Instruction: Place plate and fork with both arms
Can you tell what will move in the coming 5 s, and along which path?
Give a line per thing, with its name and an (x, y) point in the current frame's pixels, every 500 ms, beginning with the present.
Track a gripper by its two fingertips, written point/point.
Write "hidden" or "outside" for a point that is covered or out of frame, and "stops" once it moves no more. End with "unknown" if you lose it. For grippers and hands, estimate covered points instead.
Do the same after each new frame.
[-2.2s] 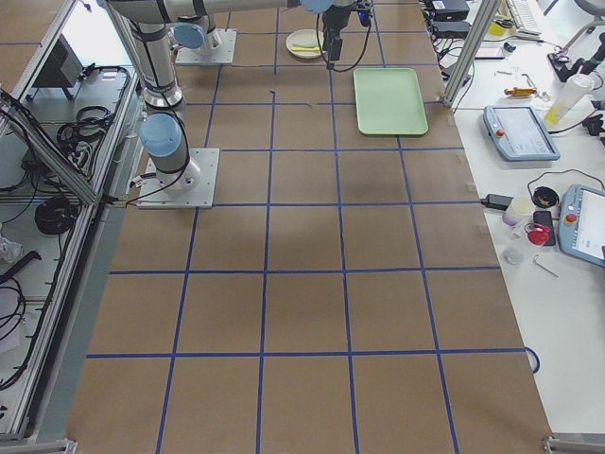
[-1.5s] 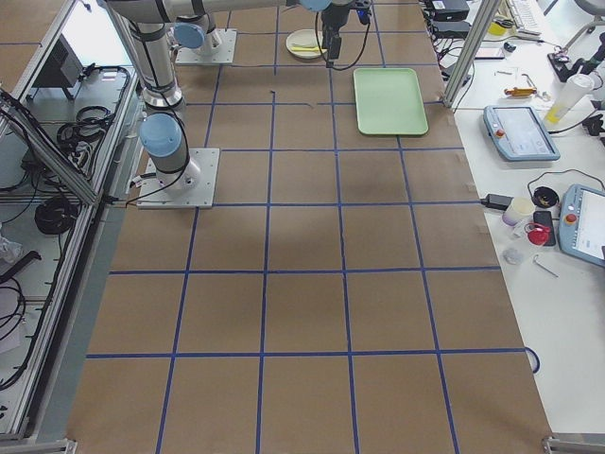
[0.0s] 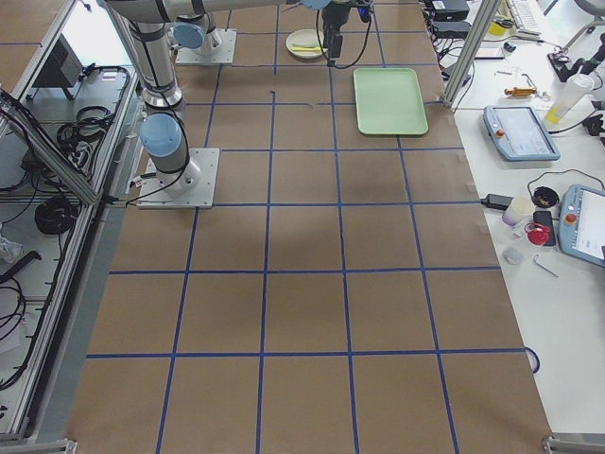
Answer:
round cream plate: (305, 43) (305, 43) (305, 43) (305, 43) (305, 43) (305, 43) (305, 43) (306, 43) (309, 42) (312, 40) (321, 38)
yellow plastic fork: (306, 48) (306, 48) (306, 48) (306, 48) (306, 48) (306, 48) (306, 48) (307, 48) (309, 46) (311, 44) (320, 43)
pale green spoon: (305, 43) (305, 43) (305, 43) (305, 43) (305, 43) (305, 43) (305, 43) (306, 43) (308, 41) (311, 39) (320, 38)
robot's left gripper: outside/(322, 10) outside/(323, 9) outside/(325, 5) outside outside/(321, 0) (306, 6)/(311, 15) (296, 20)/(301, 29) (297, 28)/(300, 36) (297, 32)/(299, 38) (302, 31)/(302, 32) (312, 18)/(312, 19)
robot's right gripper: (326, 50)/(330, 66) (323, 52)/(328, 68) (323, 53)/(327, 70) (323, 54)/(327, 71) (322, 57)/(326, 73) (320, 59)/(324, 75) (316, 64)/(320, 80) stops

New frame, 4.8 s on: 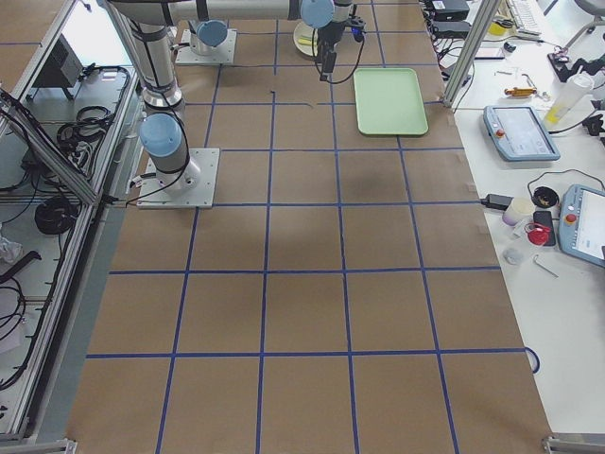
round cream plate: (314, 39) (333, 37) (352, 36) (366, 52) (380, 72) (393, 91) (391, 93) (388, 94) stops
yellow plastic fork: (313, 43) (331, 43) (349, 43) (364, 59) (379, 78) (393, 98) (390, 99) (388, 101) stops
pale green spoon: (313, 38) (331, 37) (349, 37) (364, 53) (378, 73) (391, 92) (388, 93) (385, 94) stops
robot's left gripper: (308, 23)/(309, 24) (317, 15)/(317, 16) (334, 21)/(335, 22) (357, 42)/(357, 42) (374, 65)/(374, 65) (378, 80)/(378, 80) (375, 82)/(375, 82) (373, 82)/(373, 82) (376, 73)/(380, 77) (364, 37)/(371, 45) (353, 13)/(358, 22)
robot's right gripper: (319, 64)/(322, 81) (319, 64)/(323, 80) (318, 64)/(321, 80) (316, 64)/(320, 80) (315, 63)/(319, 79) (314, 63)/(318, 79) (314, 61)/(317, 78) (315, 62)/(318, 78) (323, 60)/(327, 77) (342, 68)/(347, 85) (360, 78)/(365, 96)

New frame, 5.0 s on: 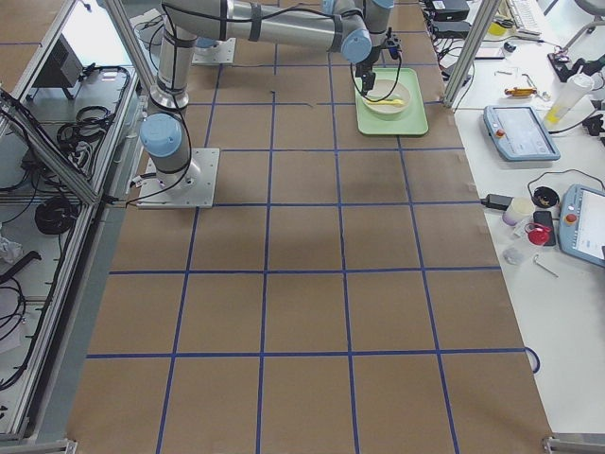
robot's left gripper: (354, 13)/(359, 23) (347, 12)/(351, 22) (346, 12)/(351, 22) (345, 11)/(350, 21) (344, 11)/(349, 21) (341, 13)/(345, 22) stops
robot's right gripper: (358, 78)/(363, 95) (377, 83)/(382, 98) (385, 89)/(386, 98) (390, 90)/(390, 101) (390, 91)/(390, 103) (388, 94)/(388, 104) (382, 97)/(382, 108) stops

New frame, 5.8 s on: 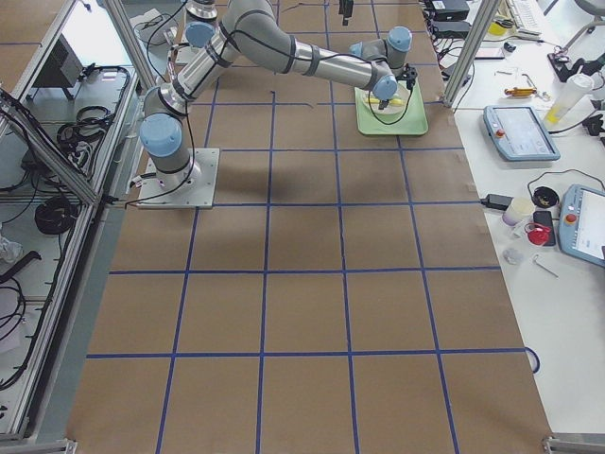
yellow plastic fork: (386, 102) (386, 102) (386, 102) (386, 101) (386, 100) (387, 95) (389, 94) (389, 107) (389, 121) (388, 125) (388, 127)
robot's right gripper: (381, 99)/(380, 109) (380, 100)/(380, 110) (381, 98)/(381, 108) (380, 99)/(380, 109) (380, 103)/(380, 105) (381, 99)/(381, 101) (386, 95)/(386, 97) (384, 120)/(384, 121) stops

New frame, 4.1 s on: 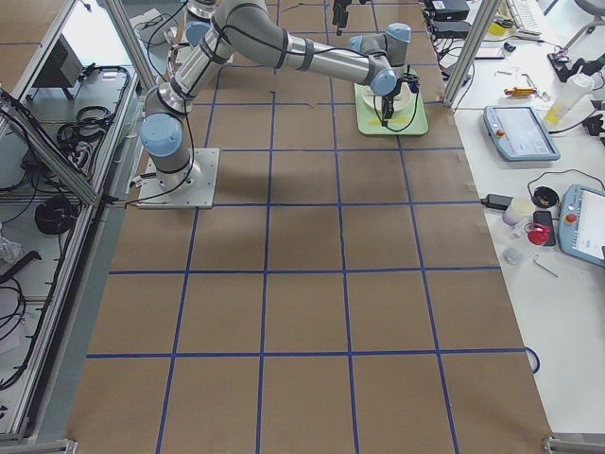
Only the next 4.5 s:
robot's left gripper: (333, 27)/(337, 37) (332, 25)/(336, 35) (332, 24)/(336, 34) (332, 22)/(336, 32) (330, 6)/(334, 17) outside outside outside outside outside
robot's right gripper: (384, 125)/(384, 126) (385, 124)/(385, 125) (383, 122)/(383, 125) (382, 105)/(384, 117) (364, 76)/(367, 90) (340, 60)/(346, 75) (331, 55)/(337, 72) (326, 55)/(330, 73) stops

